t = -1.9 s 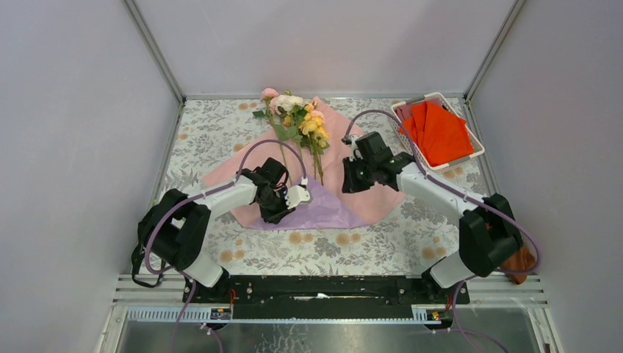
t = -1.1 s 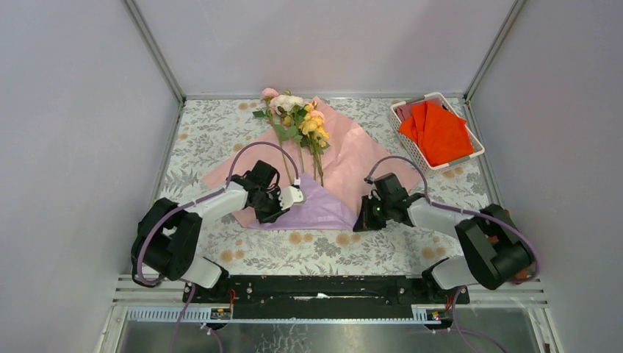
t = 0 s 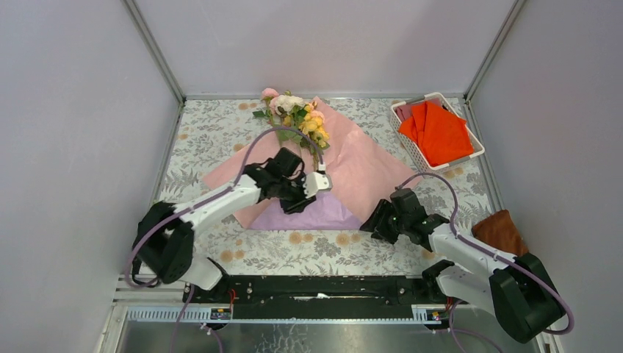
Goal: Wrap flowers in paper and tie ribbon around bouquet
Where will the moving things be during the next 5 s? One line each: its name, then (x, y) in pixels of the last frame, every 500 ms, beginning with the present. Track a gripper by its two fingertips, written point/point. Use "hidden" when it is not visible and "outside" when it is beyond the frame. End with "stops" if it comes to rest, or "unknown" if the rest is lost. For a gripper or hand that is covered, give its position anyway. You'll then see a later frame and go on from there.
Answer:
robot's left gripper: (301, 204)/(303, 211) (308, 202)/(311, 207) (307, 202)/(310, 207) (312, 189)/(317, 199) (326, 207)/(329, 223) (331, 209)/(335, 225) (333, 211)/(337, 223) (333, 212)/(337, 225) (330, 210)/(335, 226) (288, 176)/(302, 193) (300, 195)/(300, 195)
robot's right gripper: (361, 228)/(371, 235) (366, 224)/(369, 226) (367, 212)/(367, 212) (362, 206)/(362, 206) (362, 202)/(362, 202) (362, 200)/(362, 200) (355, 206)/(367, 213) (348, 210)/(362, 223) (355, 215)/(355, 215) (357, 213)/(357, 213) (358, 204)/(358, 204)

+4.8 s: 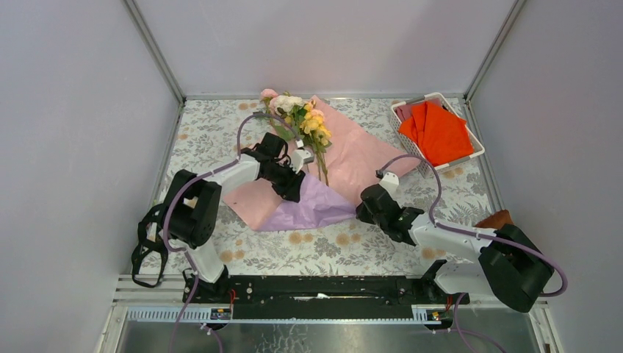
pink and purple wrapping paper: (315, 173) (300, 175) (289, 176) (298, 174) (310, 168) (313, 169) (316, 171) stops
robot's left gripper: (296, 195)/(299, 200) (299, 196)/(299, 196) (299, 194)/(299, 194) (298, 192)/(298, 192) (298, 193)/(298, 193) (298, 191)/(298, 191) (297, 191)/(297, 191) (285, 168)/(294, 177) (328, 209)/(328, 209) (314, 217)/(315, 218) (289, 224)/(289, 225)
robot's right gripper: (358, 208)/(358, 208) (351, 195)/(351, 195) (310, 197)/(310, 197) (335, 218)/(358, 215) (335, 213)/(356, 212) (331, 208)/(352, 211) (349, 203)/(353, 205) (355, 208)/(355, 208) stops

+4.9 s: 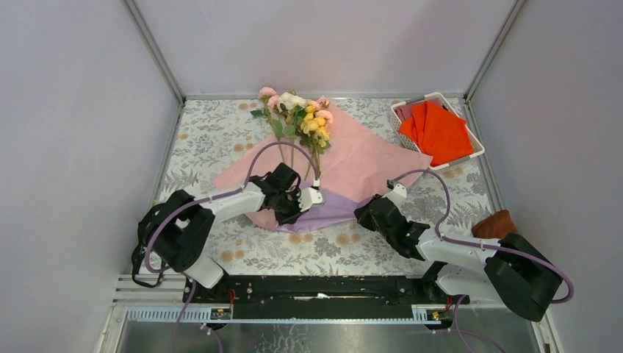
white flower stem: (292, 134) (289, 137) (286, 141) (294, 137) (303, 132) (300, 132) (301, 132) stops
robot's left gripper: (292, 223)/(293, 224) (268, 224)/(271, 232) (271, 176)/(273, 177) (292, 171)/(294, 173) (303, 170)/(307, 174) (284, 158)/(293, 166) (291, 182)/(295, 185) (308, 178)/(309, 178) (302, 173)/(308, 176) (295, 174)/(305, 181) (304, 194)/(304, 194)

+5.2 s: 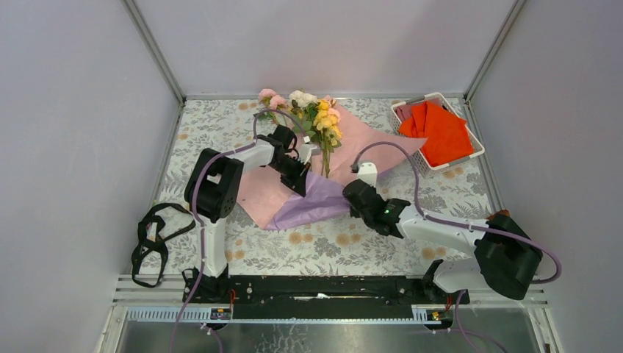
pink and purple wrapping paper: (315, 172) (294, 173) (292, 169) stops
robot's left gripper: (304, 194)/(304, 194) (305, 193)/(305, 193) (291, 179)/(301, 182) (224, 141)/(237, 138) (253, 179)/(263, 171) (258, 192)/(268, 181) (271, 192)/(277, 185) (268, 185)/(268, 185) (266, 184)/(266, 184) stops
robot's right gripper: (355, 201)/(355, 201) (317, 203)/(317, 203) (307, 216)/(307, 216) (307, 216)/(307, 216) (307, 216)/(307, 216) (307, 216)/(307, 216) (307, 216)/(307, 216) (303, 226)/(305, 216) (305, 207)/(306, 204) (315, 219)/(315, 219) (325, 197)/(339, 194)

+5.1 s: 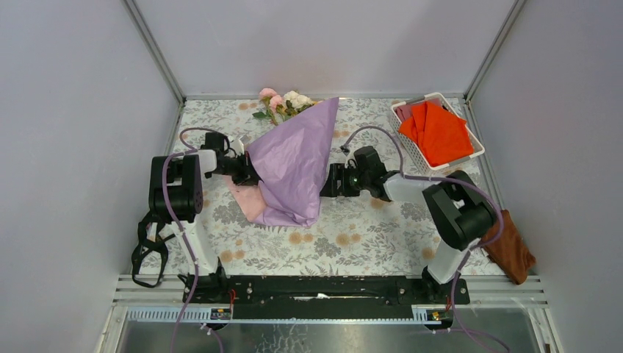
robot's left gripper: (262, 182)/(262, 182) (257, 181)/(260, 180) (264, 164)/(273, 185) (282, 207)/(281, 224) (282, 217)/(282, 217) (288, 221)/(288, 221) (290, 221)/(290, 221) (290, 221)/(290, 221) (255, 168)/(269, 180) (229, 199)/(244, 190) (241, 201)/(256, 192)
robot's right gripper: (321, 194)/(334, 193) (317, 194)/(317, 194) (318, 196)/(318, 196) (320, 198)/(320, 198) (326, 199)/(326, 199) (332, 199)/(332, 199) (337, 184)/(339, 183) (313, 225)/(313, 225) stops

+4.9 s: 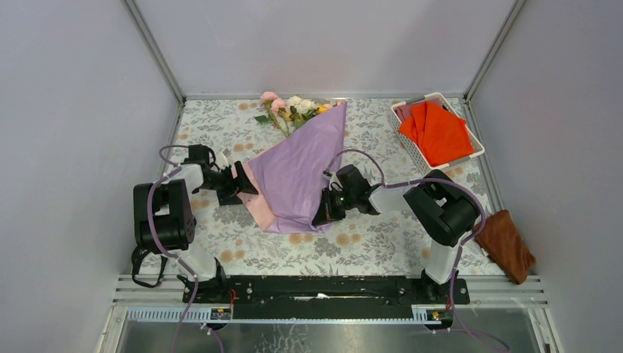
pink and purple wrapping paper: (297, 175) (297, 173) (297, 173) (298, 171) (317, 162) (323, 162) (324, 163) (323, 161) (319, 159) stops
robot's left gripper: (242, 201)/(257, 192) (241, 210)/(257, 198) (253, 208)/(260, 201) (257, 198)/(257, 198) (307, 175)/(307, 175) (331, 178)/(331, 178) (331, 185)/(331, 185) (331, 185)/(331, 185) (334, 177)/(334, 177) (328, 186)/(328, 186) (328, 186)/(328, 186)
robot's right gripper: (314, 222)/(314, 222) (314, 220)/(314, 220) (315, 219)/(315, 219) (314, 218)/(314, 218) (312, 217)/(312, 217) (314, 217)/(314, 217) (326, 215)/(326, 215) (345, 181)/(352, 183) (328, 190)/(328, 190) (337, 183)/(346, 188) (330, 165)/(342, 172)

